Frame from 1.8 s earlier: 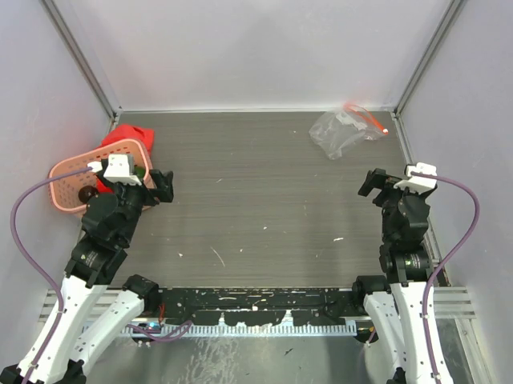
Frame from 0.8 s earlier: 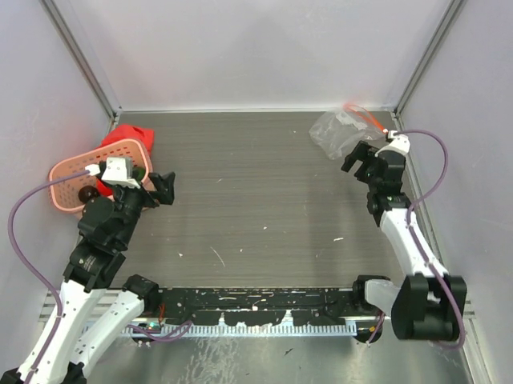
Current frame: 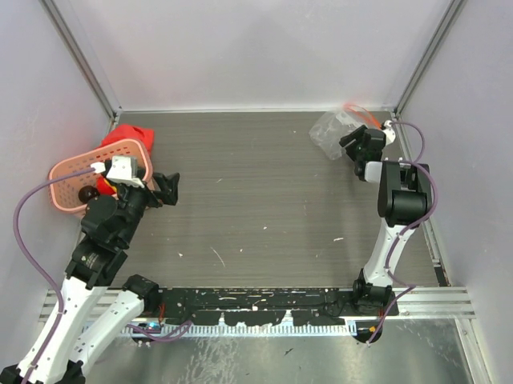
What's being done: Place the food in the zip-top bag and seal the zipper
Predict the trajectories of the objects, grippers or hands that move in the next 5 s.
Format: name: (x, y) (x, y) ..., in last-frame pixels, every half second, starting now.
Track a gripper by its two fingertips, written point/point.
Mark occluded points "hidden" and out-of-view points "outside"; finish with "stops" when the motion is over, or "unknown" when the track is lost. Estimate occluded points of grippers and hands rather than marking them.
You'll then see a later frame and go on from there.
clear zip-top bag with orange zipper: (345, 131) (342, 134) (323, 145) (294, 166) (266, 187) (262, 193) (258, 195) (250, 192) (242, 192) (244, 200) (249, 204)
robot's left gripper: (146, 169)/(179, 172) (151, 169)/(183, 173) (166, 167)/(196, 170) (197, 175)/(220, 174) (215, 191)/(233, 181) (228, 197)/(241, 183) (237, 189)/(241, 183) (238, 184)/(238, 184) (236, 190)/(237, 190) (231, 209)/(231, 210) (233, 212)/(233, 213)
robot's right gripper: (343, 139)/(353, 150) (344, 145)/(345, 145) (335, 148)/(335, 148) (298, 175)/(298, 175) (273, 192)/(274, 192) (264, 198)/(264, 198) (261, 201)/(261, 201) (266, 210)/(269, 209) (265, 199)/(276, 191) (284, 186)/(296, 178) (278, 185)/(286, 176)

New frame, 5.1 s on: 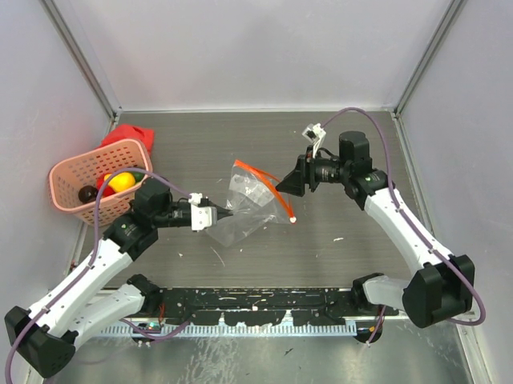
clear zip-top bag with orange zipper: (250, 204) (256, 204) (274, 186) (286, 178) (275, 181) (263, 181) (257, 186) (251, 191) (244, 191) (247, 188) (253, 184)
robot's left gripper: (233, 212)/(233, 214) (235, 208)/(236, 214) (227, 189)/(235, 211) (225, 183)/(244, 194) (235, 186)/(252, 181) (239, 193)/(257, 184) (227, 198)/(245, 194) (232, 197)/(233, 196) (231, 196)/(232, 195) (226, 197)/(227, 197) (229, 194)/(239, 193)
robot's right gripper: (275, 188)/(283, 180) (269, 196)/(269, 196) (282, 187)/(282, 187) (294, 180)/(294, 180) (281, 184)/(281, 184) (268, 185)/(268, 185) (266, 189)/(267, 189) (265, 191)/(267, 190) (259, 187)/(264, 186) (284, 176)/(284, 176) (277, 177)/(278, 177)

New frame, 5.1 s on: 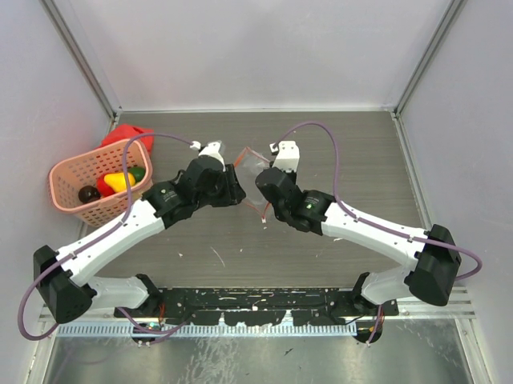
clear zip-top bag with orange zipper: (255, 182) (253, 184) (249, 186) (248, 186) (252, 186) (260, 183) (268, 179) (275, 178) (282, 176) stops
robot's left gripper: (233, 194)/(244, 193) (242, 195)/(243, 194) (235, 195)/(236, 195) (233, 193)/(234, 193) (232, 192)/(233, 192) (241, 193)/(245, 193) (235, 187)/(255, 185) (187, 167)/(213, 161) (125, 165)/(154, 152) (99, 183)/(124, 164) (113, 192)/(135, 174)
robot's right gripper: (275, 177)/(275, 177) (271, 179)/(273, 179) (266, 185)/(279, 183) (261, 185)/(276, 183) (280, 181)/(280, 181) (292, 175)/(292, 175) (288, 171)/(288, 171) (292, 163)/(292, 163) (296, 164)/(297, 164) (295, 165)/(295, 165) (292, 167)/(292, 167)

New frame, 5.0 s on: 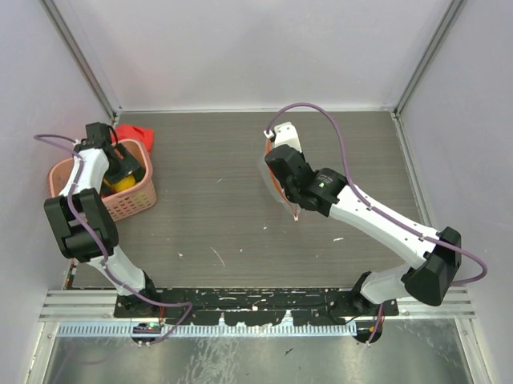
clear zip-top bag with orange zipper: (283, 177) (284, 177) (284, 177) (281, 179) (275, 179) (268, 179) (261, 181) (257, 184) (254, 185) (250, 188) (246, 194)
yellow pear: (120, 182) (123, 182) (119, 171) (136, 160) (182, 162) (216, 177) (228, 184) (227, 185) (224, 186) (223, 185) hidden
robot's left gripper: (114, 192)/(136, 175) (120, 193)/(137, 179) (115, 181)/(132, 166) (130, 163)/(150, 150) (183, 164)/(202, 157) (222, 188)/(238, 182) (233, 187)/(248, 180) (227, 190)/(243, 180) (219, 194)/(239, 187) (215, 191)/(236, 186) (205, 193)/(228, 188)
robot's right gripper: (292, 167)/(292, 167) (291, 170)/(291, 170) (290, 171)/(290, 171) (286, 174)/(287, 174) (275, 177)/(275, 177) (262, 178)/(262, 178) (252, 179)/(253, 179) (245, 180)/(246, 180) (233, 182)/(234, 182) (230, 183)/(231, 183) (230, 188)/(230, 188)

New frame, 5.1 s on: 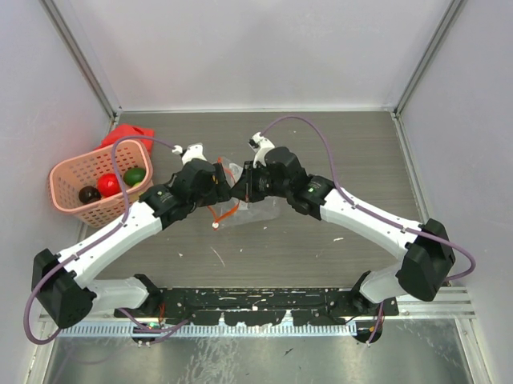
clear zip-top bag with orange zipper: (245, 195) (247, 197) (248, 197) (247, 194) (246, 191) (245, 188) (247, 176) (250, 180) (253, 182) (256, 182) (264, 180)
yellow pear: hidden hidden (235, 202) (244, 200) (244, 197) (244, 194) (241, 187) (241, 198) (251, 197) (264, 192) (276, 193)
robot's left gripper: (206, 193)/(228, 188) (209, 197)/(233, 191) (208, 198)/(233, 191) (198, 191)/(224, 184) (199, 197)/(219, 192) (213, 183)/(214, 183) (220, 163)/(221, 163) (231, 176)/(231, 176) (233, 177)/(234, 177) (228, 177)/(229, 177) (234, 176)/(240, 176)
robot's right gripper: (230, 194)/(230, 194) (230, 194)/(230, 194) (231, 193)/(231, 193) (233, 191)/(233, 191) (233, 192)/(234, 192) (244, 186)/(244, 186) (275, 161)/(275, 161) (275, 167)/(279, 166) (261, 166)/(271, 162) (276, 156)/(276, 156) (282, 156)/(283, 156)

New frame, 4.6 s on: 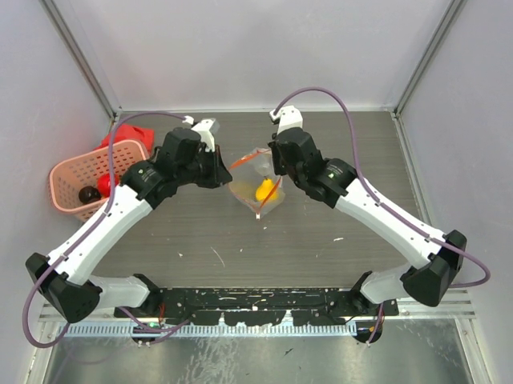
clear zip-top bag with orange zipper: (256, 182) (267, 179) (277, 180) (282, 177) (283, 178) stops
yellow pear: (267, 190) (277, 193) (278, 191) (282, 188) (284, 191) (282, 192) stops
red apple: (109, 185) (109, 185) (109, 185) hidden (109, 185) (109, 185) (110, 185) (123, 179) (137, 174) (137, 162) (145, 159)
pink plastic basket: (103, 182) (103, 182) (103, 182) (103, 182) (103, 182) (103, 182) (103, 182) (110, 177) (126, 174) stops
green avocado: hidden (135, 175) hidden hidden (135, 175) (135, 175) (134, 175) (141, 171) (157, 168) stops
dark purple plum: (89, 195) (89, 195) (89, 195) (89, 195) hidden hidden hidden hidden (113, 182) stops
red-orange mango: hidden hidden hidden hidden hidden hidden hidden (116, 190) (132, 185) (135, 183) (136, 182)
robot's left gripper: (229, 177)/(230, 177) (233, 174)/(242, 175) (205, 160)/(229, 157) (146, 156)/(178, 149) (105, 174)/(132, 158) (96, 184)/(119, 165) (98, 193)/(118, 174) (115, 183)/(132, 168) (128, 177)/(144, 165) (126, 165)/(143, 152) (139, 164)/(156, 152)
robot's right gripper: (278, 154)/(278, 154) (283, 156)/(284, 155) (286, 156)/(287, 156) (291, 153)/(291, 152) (292, 154)/(293, 154) (291, 154)/(291, 154) (290, 155)/(290, 155) stops

